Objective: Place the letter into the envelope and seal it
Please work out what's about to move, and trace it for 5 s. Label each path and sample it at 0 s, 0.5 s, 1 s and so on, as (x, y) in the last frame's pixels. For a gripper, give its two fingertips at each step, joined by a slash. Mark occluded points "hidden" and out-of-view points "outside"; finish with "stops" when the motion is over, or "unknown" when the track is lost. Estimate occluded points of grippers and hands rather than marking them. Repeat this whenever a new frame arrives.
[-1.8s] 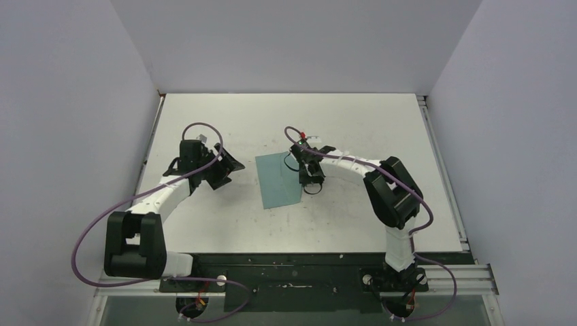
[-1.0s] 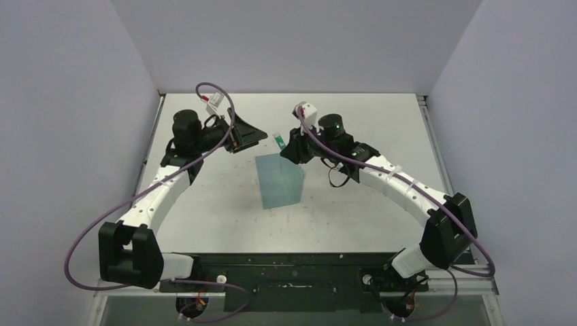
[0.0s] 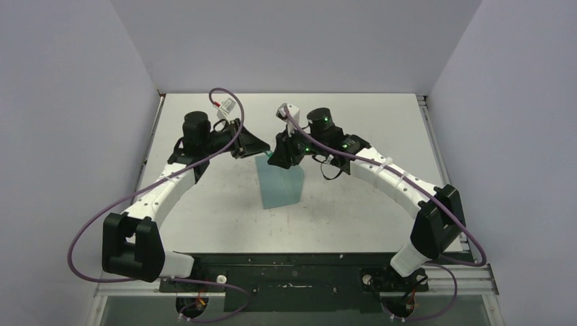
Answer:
green and white glue stick: (269, 153) (275, 137) (271, 137) (273, 144) (256, 135) (259, 155) (263, 170) hidden hidden hidden hidden
robot's left gripper: (268, 148)/(270, 146) (271, 133)/(272, 129) (268, 130)/(269, 127) (268, 139)/(268, 135) (243, 129)/(243, 124) (250, 151)/(253, 148) (258, 168)/(262, 166) (264, 172)/(267, 170) (270, 166)/(273, 165) (270, 163)/(273, 161) (270, 153)/(275, 149)
robot's right gripper: (268, 162)/(274, 155) (271, 144)/(282, 149) (276, 133)/(279, 138) (280, 140)/(281, 142) (307, 126)/(309, 129) (335, 162)/(341, 164) (341, 182)/(354, 183) (326, 165)/(350, 164) (274, 190)/(288, 172) (268, 177)/(271, 173) (270, 156)/(274, 154)

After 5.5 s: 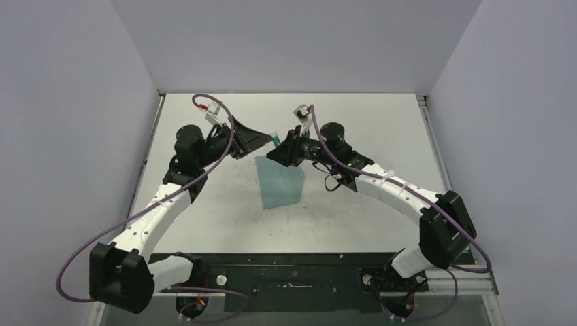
green and white glue stick: (276, 141) (273, 150) (273, 154) (273, 144) (271, 131) (266, 128) (271, 141) (278, 158) (274, 180) (271, 184) (271, 185)
robot's left gripper: (264, 142)/(271, 136) (265, 146)/(271, 143) (269, 151)/(271, 149) (268, 144)/(269, 142) (261, 128)/(262, 125) (258, 124)/(259, 122) (255, 131)/(258, 126) (242, 144)/(254, 147) (268, 171)/(271, 175) (272, 177)/(273, 181) (273, 183)/(274, 185)
robot's right gripper: (268, 155)/(271, 152) (267, 161)/(270, 157) (269, 168)/(271, 165) (267, 163)/(279, 152) (278, 122)/(280, 132) (271, 125)/(270, 130) (271, 128)/(271, 132) (284, 148)/(288, 149) (277, 179)/(280, 177) (275, 180)/(277, 179) (273, 180)/(275, 179)

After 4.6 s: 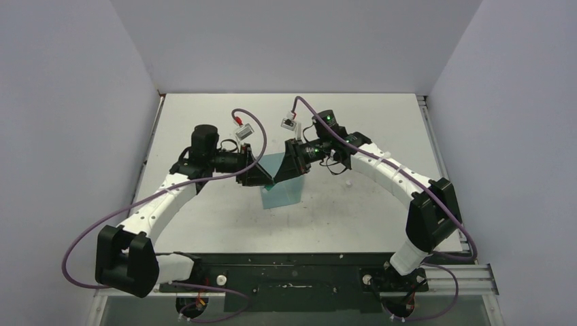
green and white glue stick: (270, 185) (271, 185) (270, 171) (268, 142) (266, 135) (267, 131) (267, 131) (264, 134) (262, 133) (261, 130) (258, 119)
robot's left gripper: (272, 178)/(274, 182) (274, 183)/(275, 185) (276, 166)/(278, 166) (269, 140)/(270, 138) (268, 138)/(269, 136) (267, 136)/(269, 134) (267, 135)/(271, 132) (270, 134)/(271, 133) (266, 128)/(267, 127) (266, 128)/(267, 126) (261, 113)/(262, 114)
robot's right gripper: (275, 180)/(276, 179) (273, 180)/(275, 179) (271, 165)/(283, 159) (257, 164)/(273, 156) (261, 150)/(271, 147) (264, 145)/(268, 143) (262, 146)/(265, 145) (260, 149)/(269, 143) (262, 149)/(273, 142) (263, 143)/(267, 142) (267, 124)/(265, 127)

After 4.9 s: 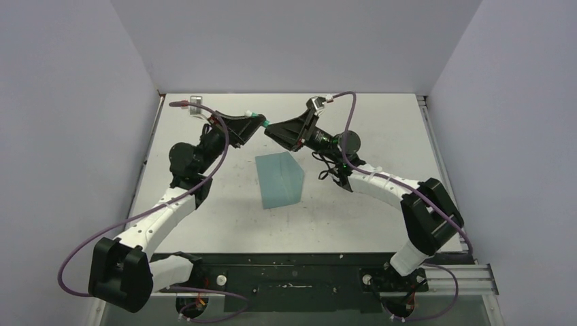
green and white glue stick: (258, 119) (256, 118) (258, 127) (259, 129) (259, 129) (259, 126) (260, 123) (261, 126) (261, 128) stops
robot's left gripper: (262, 115)/(263, 115) (259, 113)/(260, 113) (261, 123)/(262, 122) (261, 124)/(262, 123) (261, 125)/(262, 124) (261, 122)/(262, 122) (264, 118)/(265, 119) (264, 119)/(265, 121) (265, 122)/(266, 124) stops
robot's right gripper: (268, 126)/(266, 128) (274, 123)/(273, 126) (256, 136)/(274, 117) (262, 141)/(273, 126) (262, 139)/(267, 132) (264, 136)/(266, 133) (268, 128)/(264, 132) (264, 133)/(274, 123) (259, 139)/(267, 128) (261, 138)/(270, 126) (261, 143)/(265, 135)

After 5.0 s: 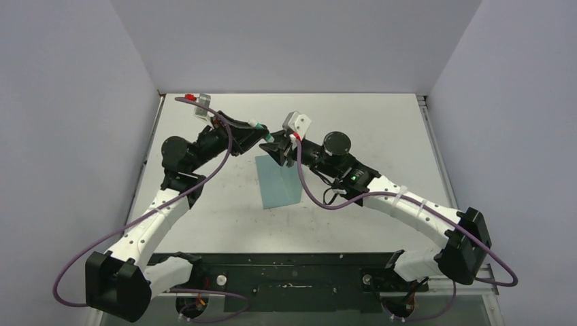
green and white glue stick: (261, 131) (260, 129) (258, 126) (257, 121) (254, 122) (255, 123) (255, 123) (255, 123) (251, 120) stops
robot's left gripper: (266, 126)/(267, 128) (268, 128)/(269, 130) (265, 123)/(266, 126) (262, 117)/(263, 119) (259, 118)/(260, 119) (258, 118)/(260, 119) (258, 119)/(260, 120) (259, 118)/(260, 120) (255, 115)/(257, 117) stops
robot's right gripper: (260, 143)/(265, 135) (264, 141)/(267, 135) (259, 138)/(257, 137) (264, 130)/(252, 135) (246, 140)/(259, 120) (248, 151)/(260, 134) (252, 137)/(259, 130) (258, 133)/(260, 130) (257, 126)/(253, 128) (262, 120)/(269, 110) (252, 140)/(264, 121)

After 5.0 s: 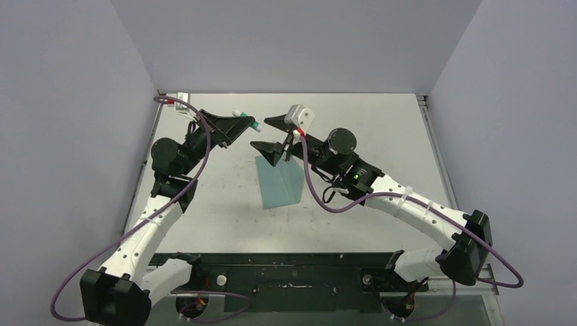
robot's right gripper: (251, 140)/(264, 120) (253, 138)/(262, 124) (253, 132)/(261, 119) (254, 130)/(256, 126) (254, 131)/(255, 129) (252, 135)/(266, 120) (246, 134)/(263, 113) (244, 135)/(265, 110) (247, 133)/(269, 107) (244, 129)/(254, 116) (244, 130)/(257, 113)

